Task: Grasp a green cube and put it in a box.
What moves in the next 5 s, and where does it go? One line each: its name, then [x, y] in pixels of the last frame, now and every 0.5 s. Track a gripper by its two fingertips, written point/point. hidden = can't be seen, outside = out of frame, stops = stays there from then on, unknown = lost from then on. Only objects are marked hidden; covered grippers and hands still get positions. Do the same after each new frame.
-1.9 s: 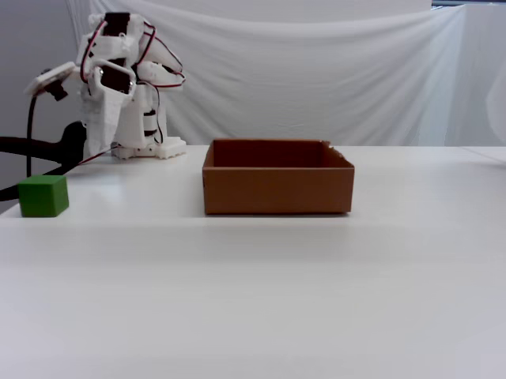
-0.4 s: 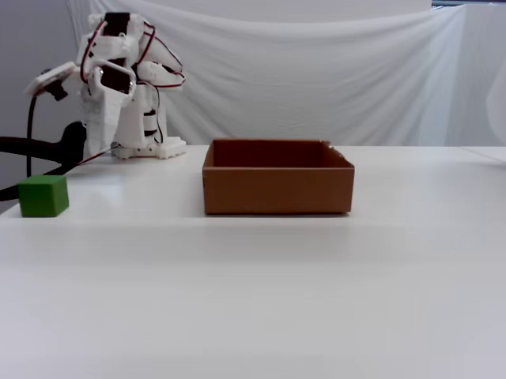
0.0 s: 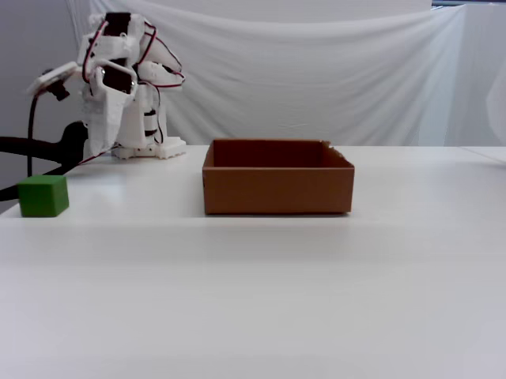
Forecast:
white robot gripper: [96, 155]/[106, 151] [96, 156]/[109, 150] [97, 157]/[108, 152] [79, 154]/[98, 151] [61, 150]/[87, 150] [35, 160]/[75, 162] [25, 169]/[74, 173] [27, 177]/[80, 182] [24, 182]/[74, 189] [19, 187]/[66, 194] [21, 189]/[65, 197]

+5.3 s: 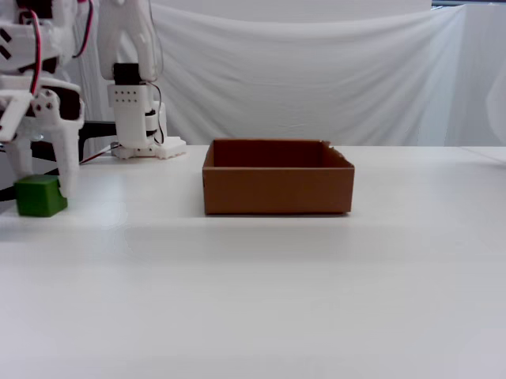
green cube: [40, 196] [114, 170] [188, 144] [240, 135] [260, 153] [275, 168] [268, 171] stops
white robot gripper: [25, 189]/[67, 197] [98, 165]/[137, 168] [171, 142]/[208, 140] [222, 135]/[257, 129] [241, 153]/[274, 146] [244, 156]/[279, 149] [185, 98]/[237, 91] [126, 102]/[164, 90] [113, 141]/[137, 131] [110, 156]/[130, 146] [111, 156]/[133, 146]

